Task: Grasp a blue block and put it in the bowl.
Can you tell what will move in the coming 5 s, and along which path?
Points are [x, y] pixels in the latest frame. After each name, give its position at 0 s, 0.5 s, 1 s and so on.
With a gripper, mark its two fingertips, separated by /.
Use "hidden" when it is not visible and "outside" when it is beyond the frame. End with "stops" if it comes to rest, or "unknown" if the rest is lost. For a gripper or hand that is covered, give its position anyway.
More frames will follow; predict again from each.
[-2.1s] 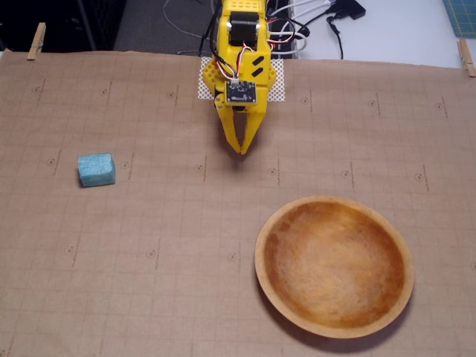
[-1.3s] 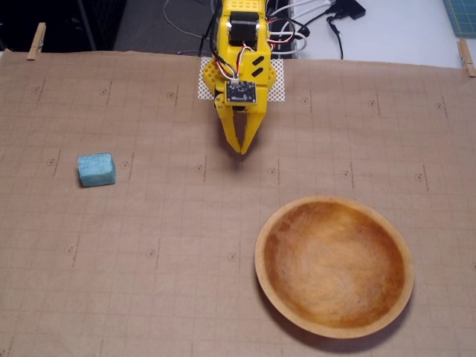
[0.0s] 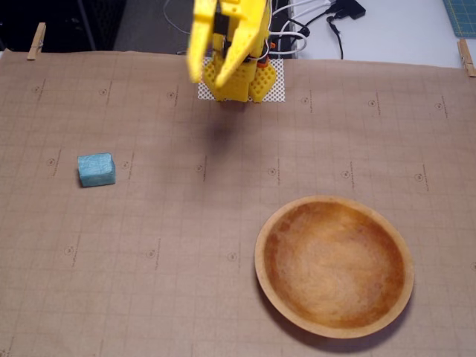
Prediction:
gripper: [211, 92]/[189, 87] [173, 129]/[94, 101] [172, 153]/[87, 123] [142, 158]/[79, 118] [142, 170]/[99, 125] [129, 181]/[96, 132] [117, 197]/[89, 145] [98, 184]/[81, 131] [103, 184]/[89, 130] [110, 191]/[92, 136] [112, 195]/[93, 147]

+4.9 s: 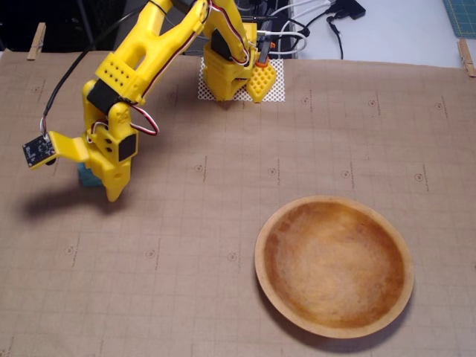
blue block: [97, 170] [97, 170] [98, 178] [100, 186] [138, 169] [185, 145] [232, 121] [276, 154] [303, 204] [327, 236] [344, 263]
gripper: [112, 193]/[93, 142] [112, 199]/[98, 165] [108, 199]/[102, 182] [109, 199]/[102, 186] [97, 181]/[88, 168] [133, 116]/[115, 108] [247, 131]/[221, 130] [309, 159]/[285, 162] [315, 214]/[293, 216] [335, 242]/[314, 246] [352, 268]/[331, 272]

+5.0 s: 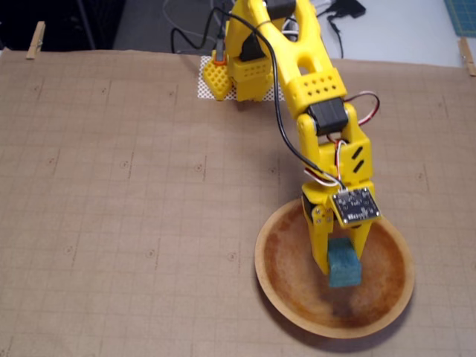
blue block: [344, 263] [342, 280] [333, 285] stops
gripper: [352, 268]/[331, 272] [352, 287]/[332, 290] [352, 282]/[284, 295] [355, 241]/[282, 256] [334, 170]/[257, 186] [292, 134]/[222, 144] [256, 133]/[232, 134] [243, 120]/[243, 120] [241, 137]/[241, 137] [240, 151]/[240, 151] [240, 154]/[240, 154]

